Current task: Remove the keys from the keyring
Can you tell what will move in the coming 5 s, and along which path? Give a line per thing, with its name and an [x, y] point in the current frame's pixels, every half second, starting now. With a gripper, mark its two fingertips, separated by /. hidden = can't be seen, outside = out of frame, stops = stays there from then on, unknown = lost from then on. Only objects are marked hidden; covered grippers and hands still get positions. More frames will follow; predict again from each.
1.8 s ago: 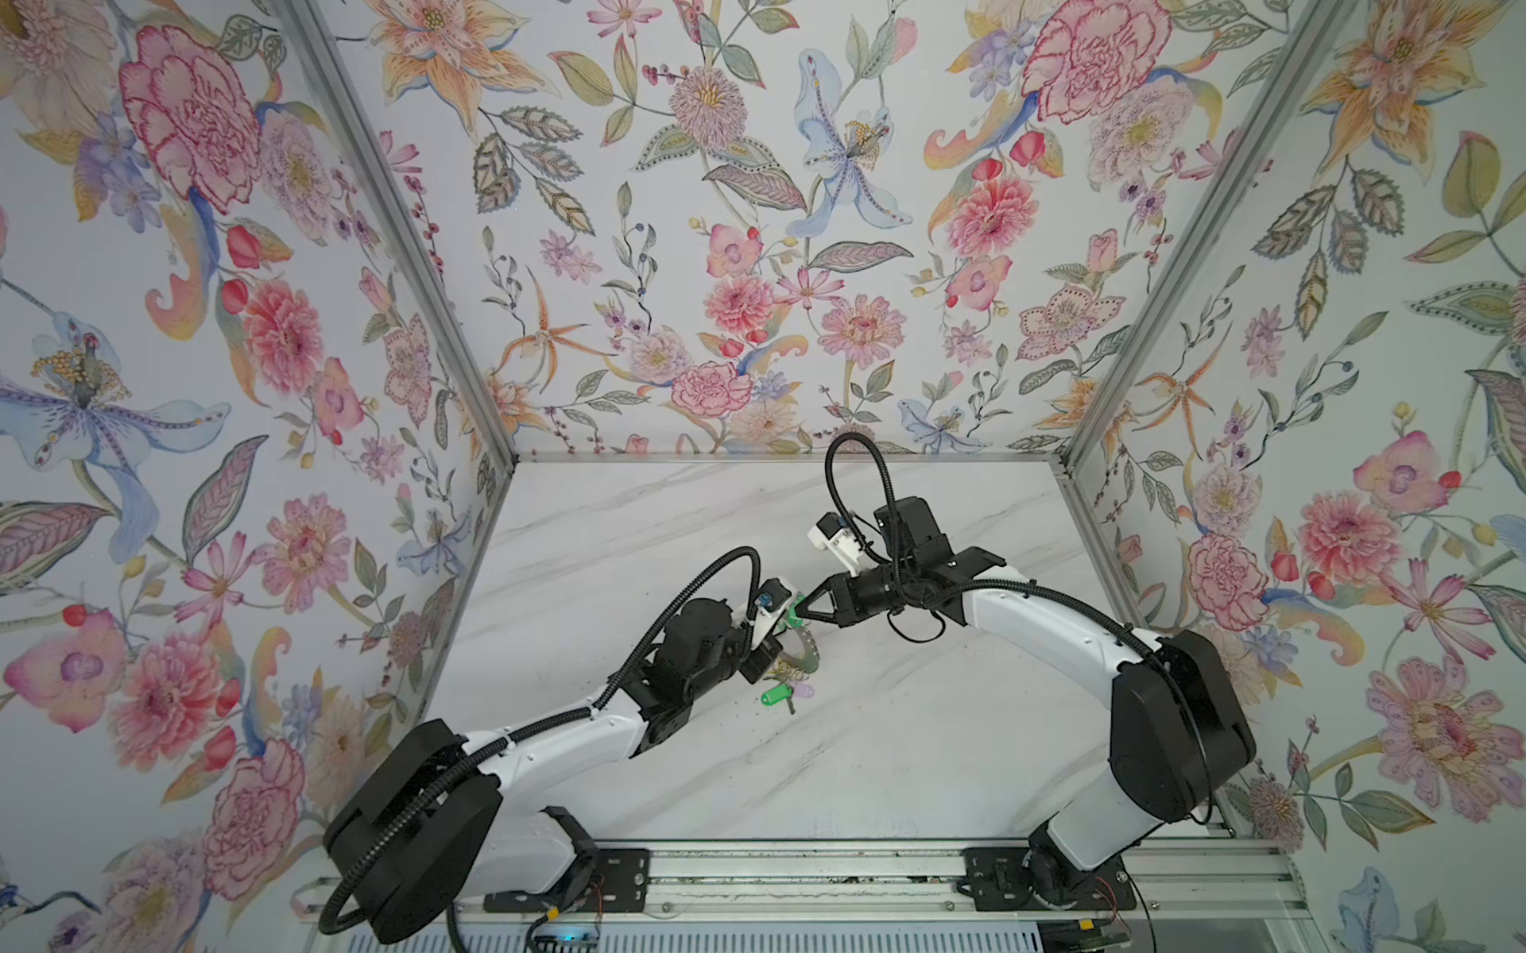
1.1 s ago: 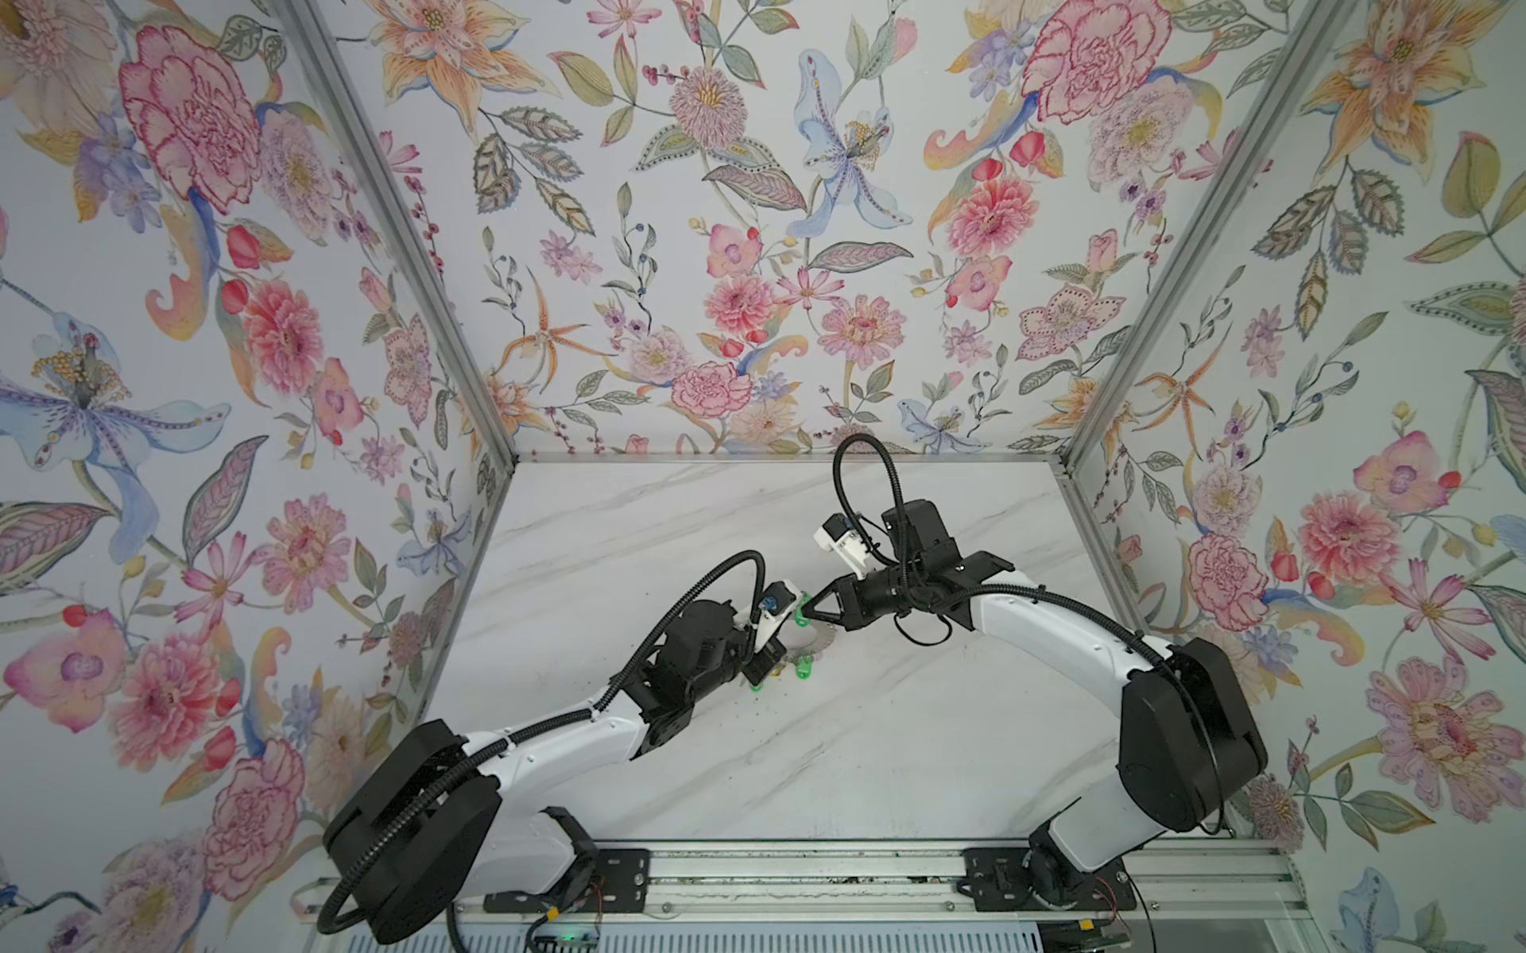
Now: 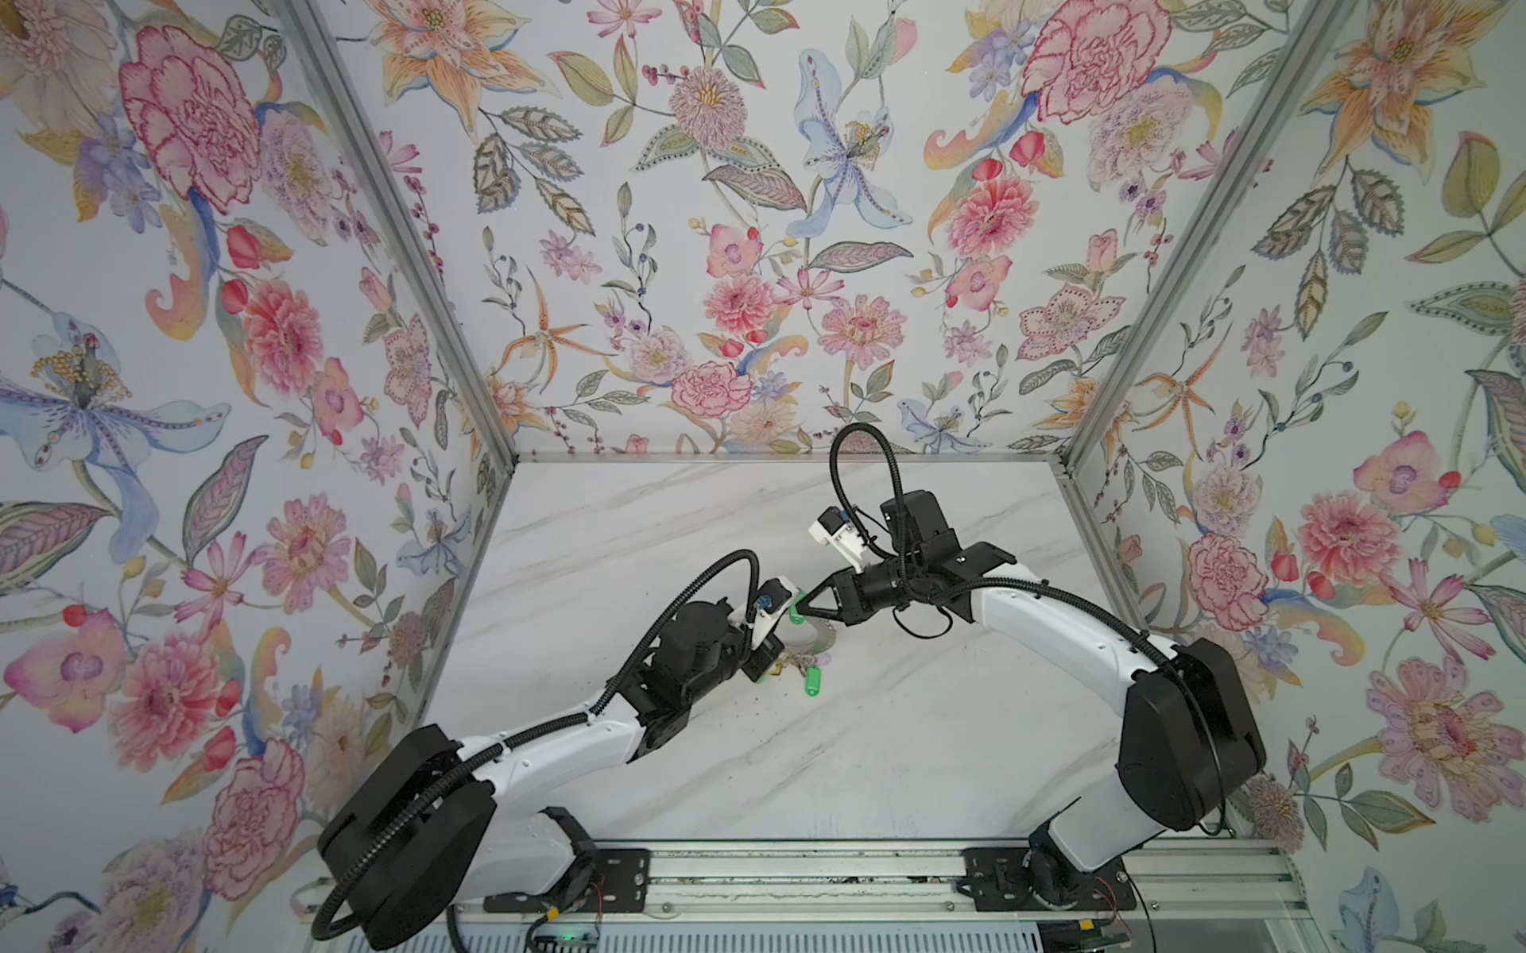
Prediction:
large metal keyring with tagged keys: [804, 631] [800, 631] [786, 639] [773, 645] [775, 646] [782, 646] [772, 643] [777, 648] [767, 649] [759, 653] [762, 662]
key with green tag: [799, 608] [801, 608] [796, 613] [784, 622] [781, 631] [780, 639] [765, 643] [763, 648] [778, 643] stops
robot's left gripper: [788, 609]/[788, 609] [789, 609]/[790, 609] [774, 611]/[774, 611] [763, 616]/[763, 616] [767, 615]/[767, 615] [772, 613]/[772, 613] [771, 610]/[772, 612] [756, 596]/[771, 615] [739, 588]/[755, 604] [756, 611]/[765, 624] [765, 616]/[771, 629]
robot's right gripper: [799, 606]/[799, 606] [805, 603]/[805, 603] [802, 610]/[802, 610] [790, 617]/[790, 617] [794, 603]/[799, 599] [771, 610]/[772, 605] [772, 604]/[772, 604] [772, 606]/[772, 606] [770, 618]/[770, 618] [780, 621]/[780, 621] [774, 632]/[774, 632]

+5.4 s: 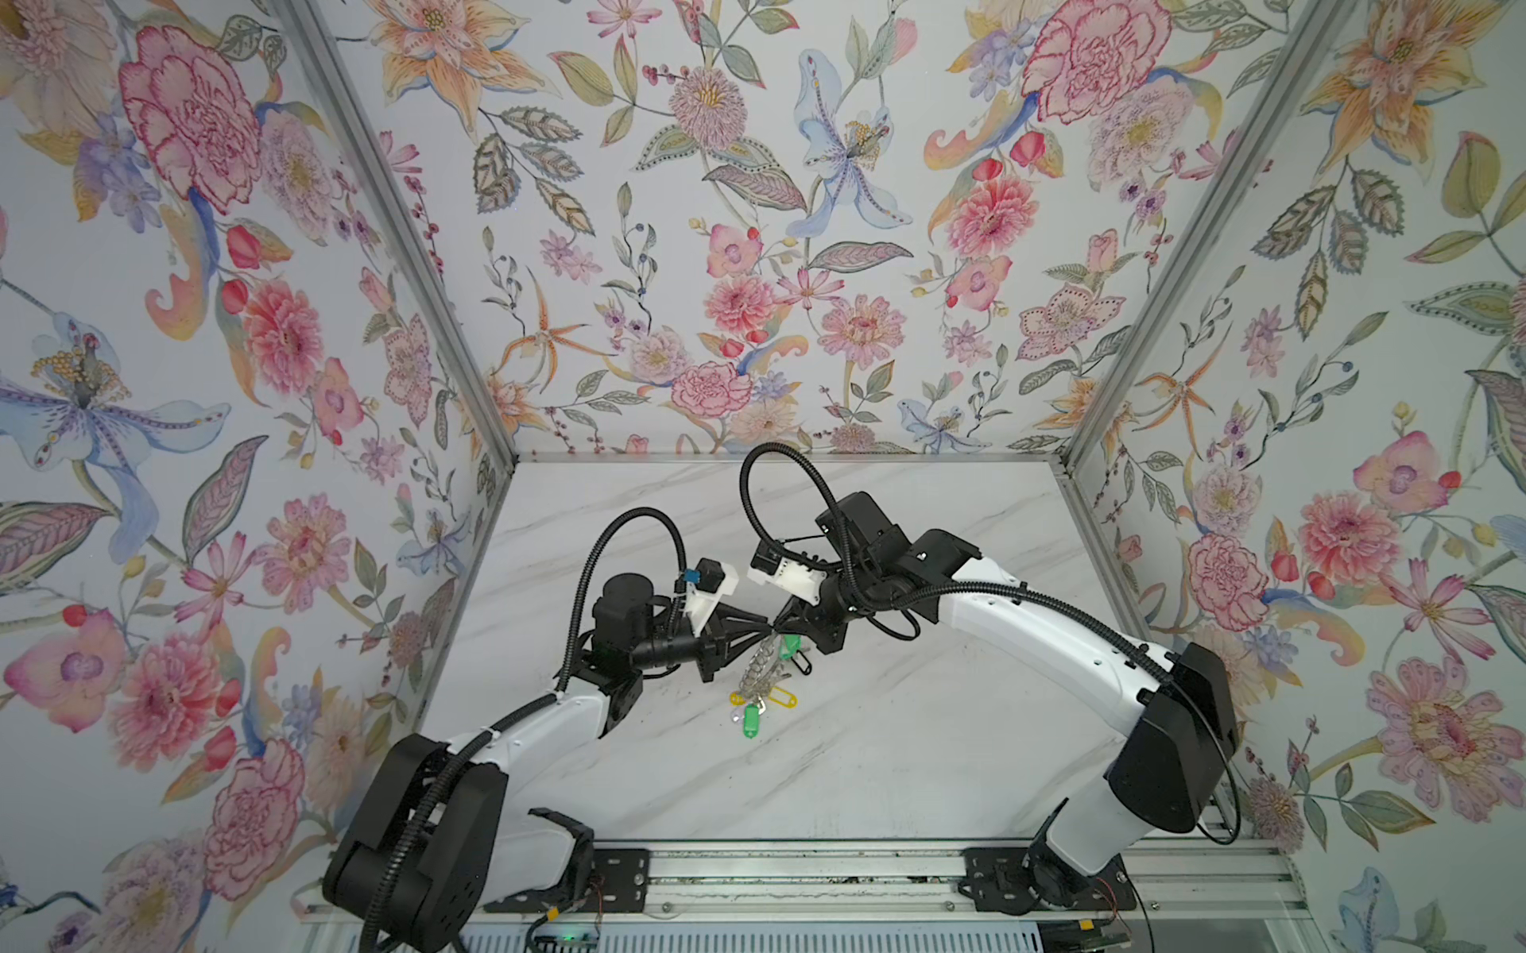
large metal keyring with tagged keys: [765, 662] [774, 656] [776, 646] [777, 640] [774, 641] [772, 636] [771, 639] [762, 639] [748, 634] [749, 636] [764, 633]
key with green tag: [789, 646] [784, 647] [784, 630] [789, 605] [784, 611] [782, 611] [780, 613] [773, 611] stops
robot's left gripper: [766, 622]/[770, 629] [771, 625]/[771, 625] [772, 614]/[772, 614] [774, 604]/[774, 605] [774, 605]/[774, 605] [769, 601]/[769, 601] stops

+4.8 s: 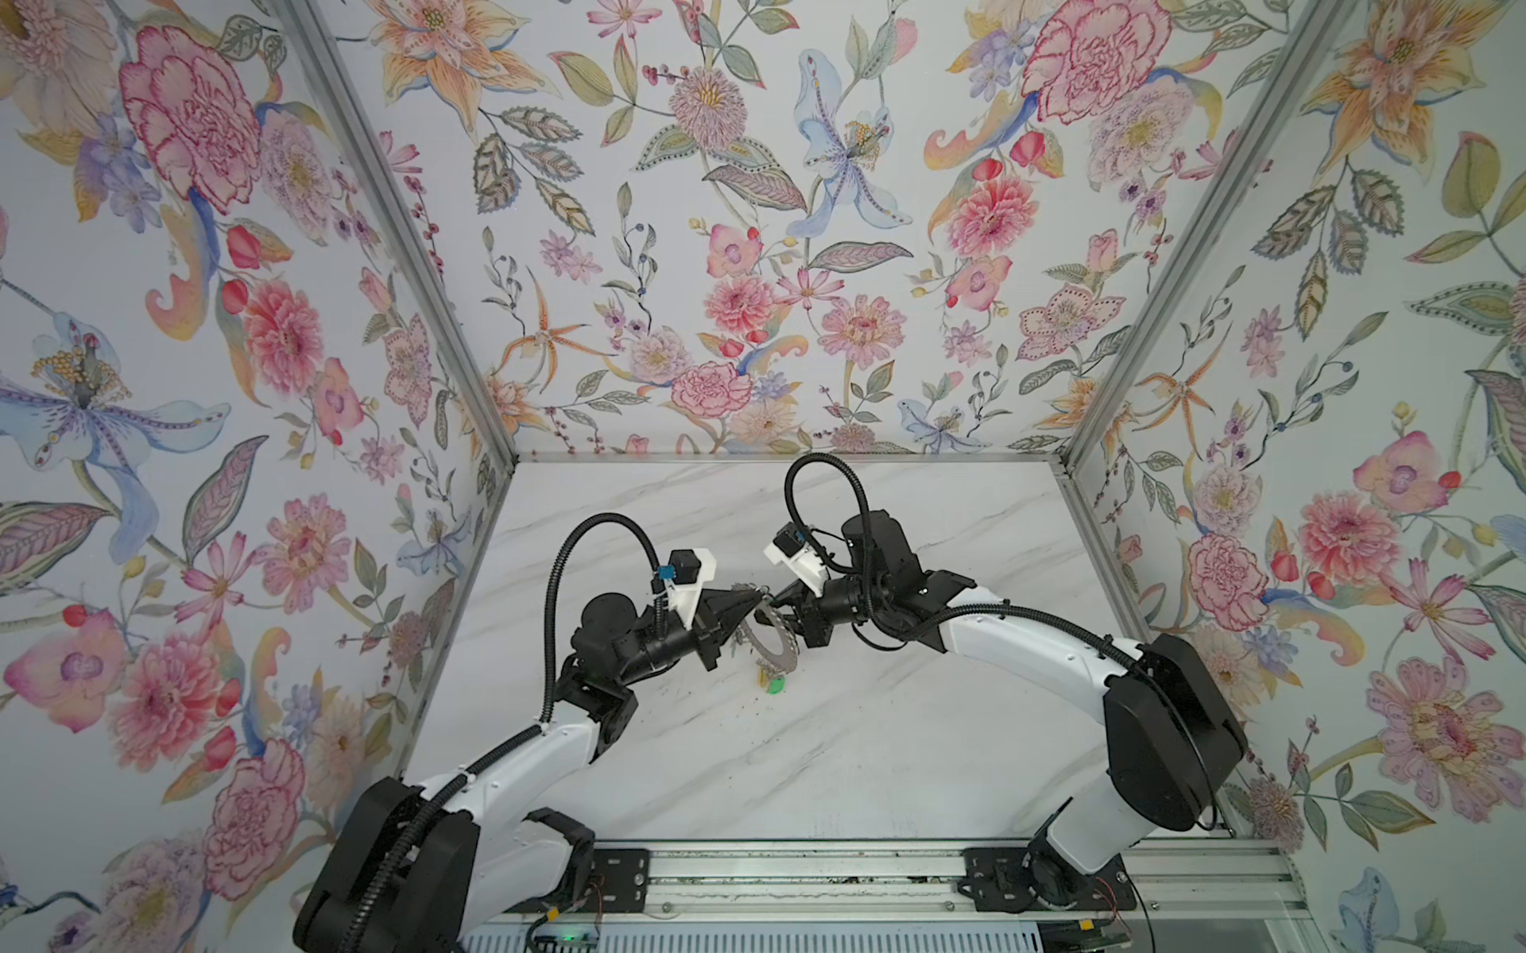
large metal keyring with tagged keys: [765, 631] [761, 636] [762, 636] [760, 631] [755, 621] [755, 600] [783, 588] [789, 584] [793, 594] [782, 604] [778, 607]
key with green tag: [770, 608] [770, 598] [773, 598] [777, 597] [780, 596] [787, 583] [793, 567] [796, 554] [801, 563] stops
robot's left gripper: [761, 596]/[762, 596] [759, 596]/[760, 596] [759, 597]/[759, 597] [749, 600]/[749, 601] [751, 577]/[752, 577] [778, 555]/[778, 555] [787, 548]/[787, 548] [787, 545]/[787, 545] [781, 561]/[781, 561] [777, 574]/[777, 574] [773, 574]/[774, 574]
robot's right gripper: [757, 616]/[757, 616] [763, 609]/[763, 609] [768, 605]/[769, 605] [755, 619]/[755, 619] [739, 608]/[739, 607] [761, 583]/[761, 582] [779, 567]/[780, 567] [789, 554]/[790, 554] [794, 563]/[794, 562] stops

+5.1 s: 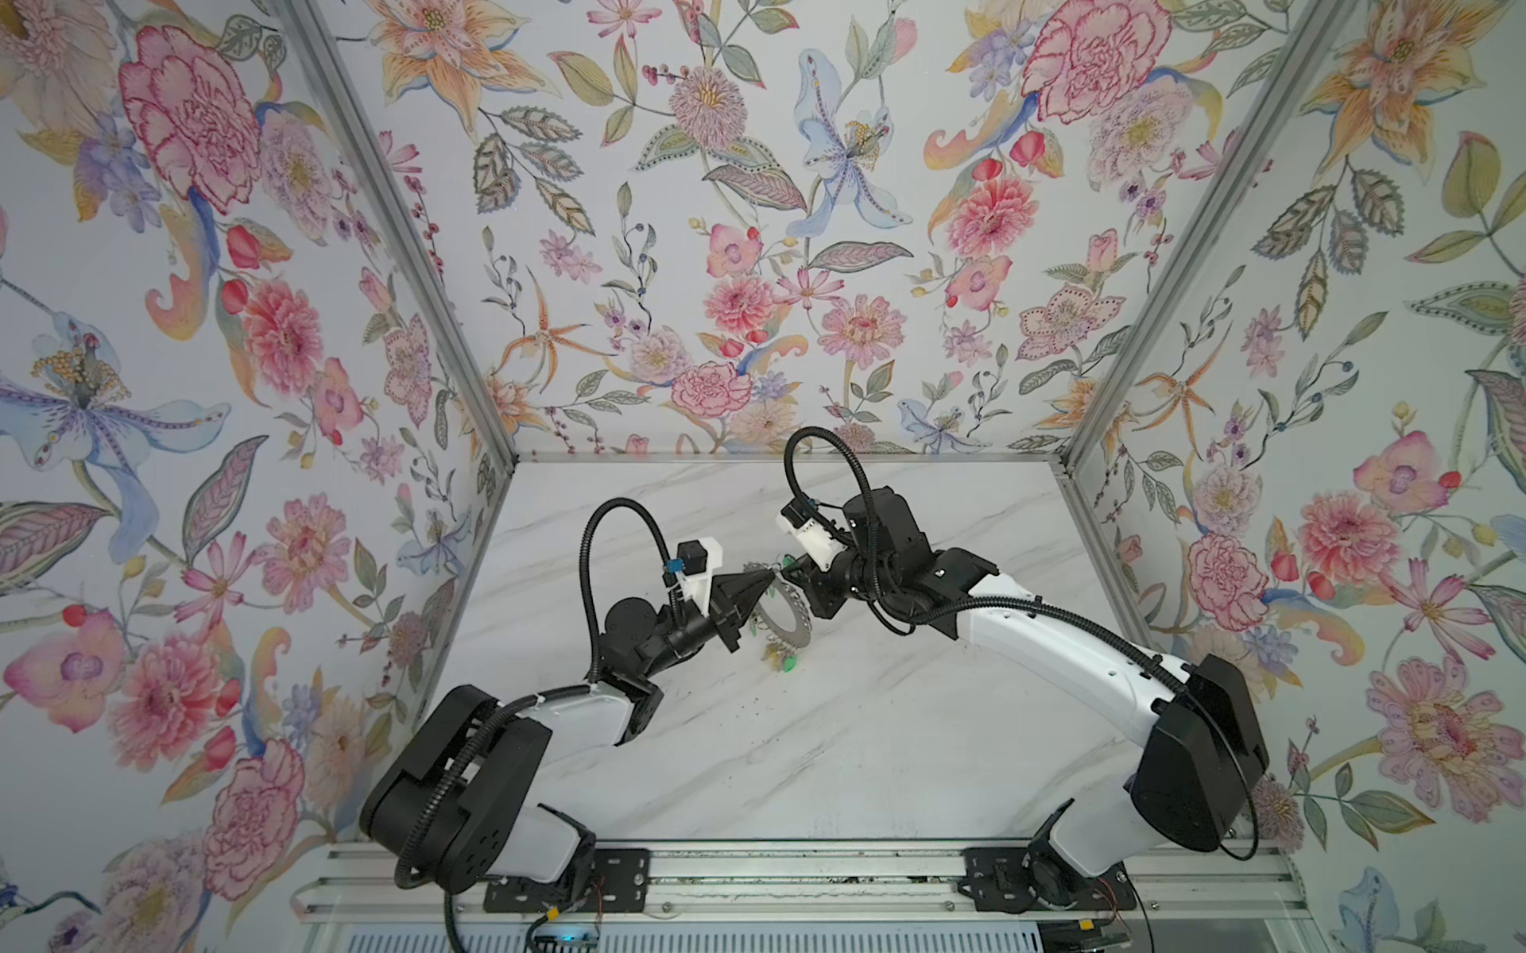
large metal keyring with tagged keys: [777, 608] [785, 621] [790, 624] [788, 622] [791, 623] [790, 616] [787, 622] [789, 632] [787, 638] stops
key with green tag: [789, 567] [789, 593] [789, 606] [789, 609] [803, 604] [802, 599] [799, 623] [791, 621] stops
robot's left gripper: [773, 575]/[774, 576] [777, 583]/[777, 583] [784, 589]/[784, 589] [786, 586]/[786, 586] [786, 581]/[786, 581] [762, 563]/[777, 584] [747, 572]/[766, 589] [763, 586]/[777, 605] [772, 590]/[781, 606] [776, 588]/[782, 601] [769, 602]/[776, 618]
robot's right gripper: [787, 571]/[787, 570] [791, 602]/[799, 593] [806, 567]/[809, 556] [789, 581]/[790, 575] [789, 580]/[789, 580] [793, 570]/[793, 570] [792, 590]/[792, 590] [789, 594]/[789, 594] [787, 599]/[787, 599] stops

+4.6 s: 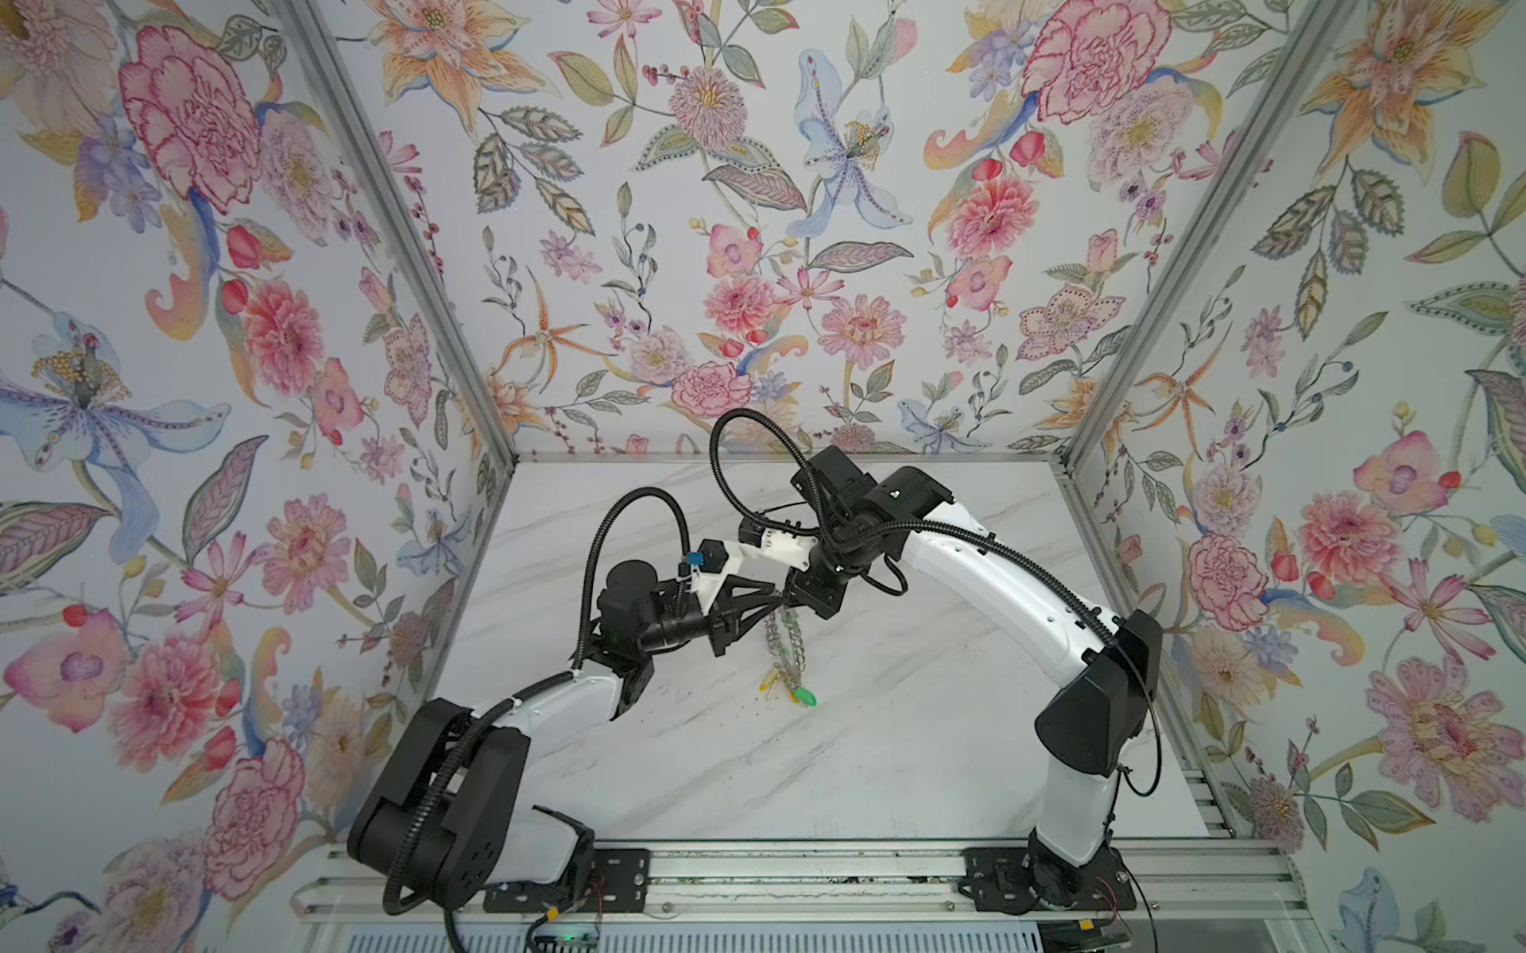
large metal keyring with tagged keys: [785, 643] [780, 642] [777, 643] [777, 641] [774, 643] [772, 639] [770, 630] [765, 626] [747, 624] [751, 624] [761, 622]
key with green tag: [787, 624] [785, 623] [785, 624] [777, 620] [777, 622] [775, 617] [775, 599] [773, 603] [765, 597] stops
robot's left gripper: [776, 590]/[782, 602] [768, 601]/[776, 616] [770, 595]/[777, 611] [761, 592]/[769, 609] [766, 597]/[770, 607] [768, 602]/[768, 602] [759, 591]/[759, 592] stops
robot's right gripper: [784, 603]/[784, 603] [775, 601]/[775, 601] [774, 603]/[774, 603] [775, 602]/[776, 602] [772, 604]/[772, 604] [772, 603]/[772, 603] [798, 595]/[805, 582] [771, 606]/[780, 593] [755, 617]/[764, 601] [757, 624]/[767, 608] [758, 611]/[761, 608]

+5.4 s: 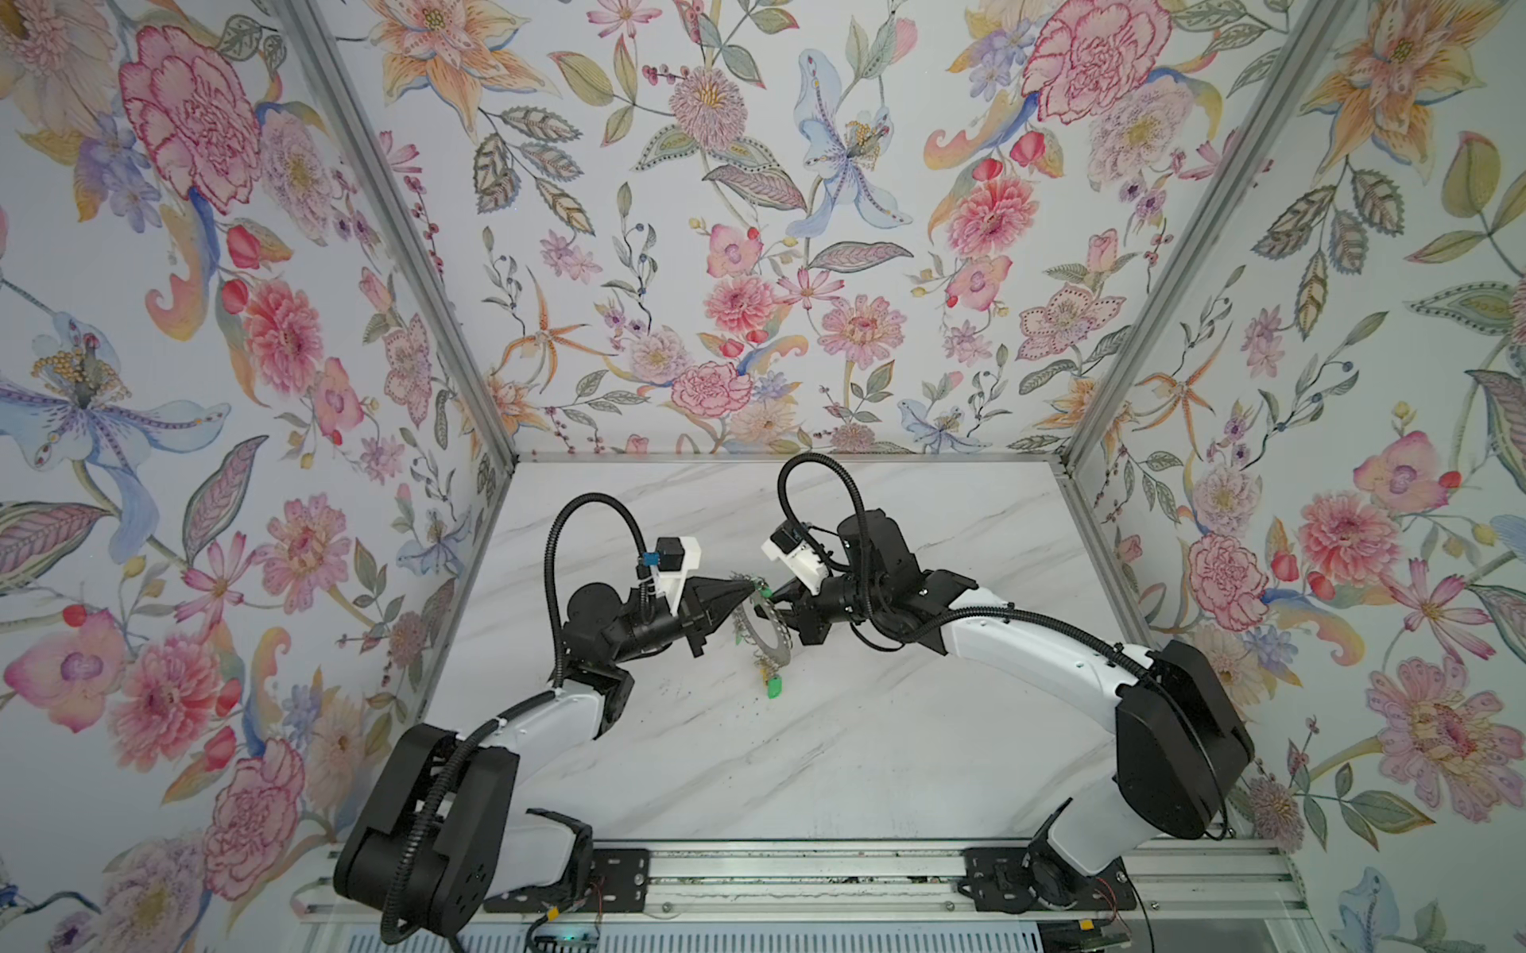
large metal keyring with tagged keys: [763, 624] [741, 632] [735, 636] [732, 639] [716, 639] [711, 636] [719, 630] [727, 624] [734, 617] [734, 613] [736, 600]
key with green tag: [763, 591] [759, 601] [754, 603] [749, 603] [741, 609] [737, 609] [739, 600] [741, 592] [742, 582] [746, 571] [750, 557]
robot's left gripper: [752, 586]/[752, 586] [751, 585]/[751, 585] [741, 590]/[741, 590] [724, 594]/[724, 595] [712, 595]/[712, 595] [705, 598]/[706, 598] [706, 596]/[706, 596] [708, 595]/[708, 595] [710, 588]/[711, 589] [713, 581]/[714, 581] [721, 568]/[721, 568]
robot's right gripper: [757, 610]/[757, 610] [751, 628]/[751, 627] [760, 616]/[760, 616] [749, 622]/[749, 621] [742, 625]/[742, 625] [744, 621]/[744, 621] [748, 608]/[749, 608] [756, 596]/[756, 596] [760, 586]/[760, 585] [763, 574]/[763, 573] [769, 559]/[769, 559]

